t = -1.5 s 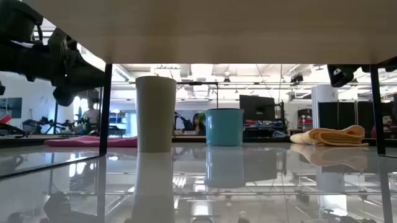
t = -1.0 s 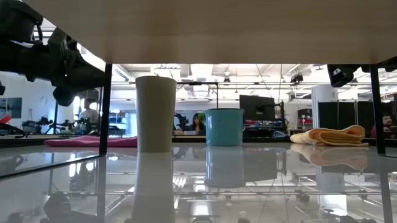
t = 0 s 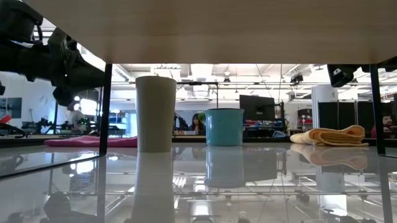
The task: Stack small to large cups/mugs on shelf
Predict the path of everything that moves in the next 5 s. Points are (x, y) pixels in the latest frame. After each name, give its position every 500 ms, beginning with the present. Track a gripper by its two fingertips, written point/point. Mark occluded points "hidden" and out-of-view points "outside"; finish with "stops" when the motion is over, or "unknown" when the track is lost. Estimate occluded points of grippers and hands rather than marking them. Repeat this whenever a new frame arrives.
left gripper: (110, 80)/(109, 79) (110, 80)/(109, 79) (110, 80)/(109, 79) (110, 79)/(109, 78) (110, 61)/(108, 59) (103, 38)/(101, 36) (98, 22)/(96, 21) (87, 12)/(84, 11) outside outside outside

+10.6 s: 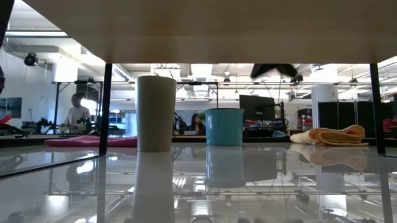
teal mug: (225, 127) (223, 127) (222, 127) (226, 123) (233, 116) hidden hidden hidden hidden hidden hidden
right gripper: (242, 56)/(251, 78) (239, 82)/(248, 96) (236, 108)/(245, 115) (238, 119)/(245, 121) (244, 113)/(249, 114) outside outside outside outside outside outside

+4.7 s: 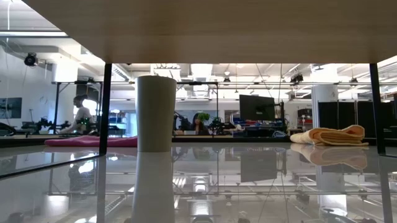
tall off-white cup: (156, 113) (156, 113) (156, 113) (155, 113) (167, 109) (228, 93) (261, 106) (252, 116) stops
left gripper: outside outside (155, 71)/(153, 64) (160, 83)/(156, 80) (174, 89)/(169, 89) (223, 74)/(219, 75) (252, 92)/(248, 94) (253, 99)/(249, 99) outside outside (179, 71)/(182, 65)
right gripper: outside outside outside outside outside outside outside outside outside (265, 76)/(290, 87) (258, 91)/(278, 96)

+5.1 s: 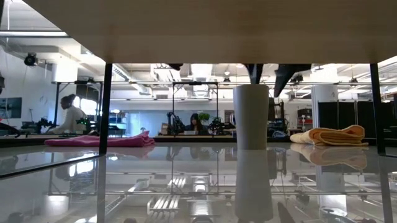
tall off-white cup: (251, 116) (255, 116) (272, 87) hidden hidden hidden hidden hidden hidden hidden hidden
left gripper: (179, 71)/(182, 65) (170, 81)/(172, 76) (171, 80)/(174, 77) (174, 79)/(177, 75) (174, 79)/(177, 75) (174, 79)/(177, 75) (174, 79)/(178, 75) (174, 79)/(178, 75) (174, 79)/(179, 75) outside outside
right gripper: (256, 94)/(275, 98) (265, 107)/(275, 110) (281, 77)/(285, 78) outside outside outside outside outside outside outside outside

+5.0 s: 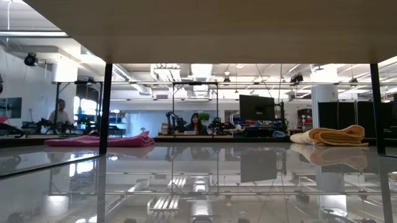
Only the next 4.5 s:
left gripper: outside outside outside outside (105, 48)/(97, 38) (106, 62)/(96, 52) (108, 65)/(98, 55) stops

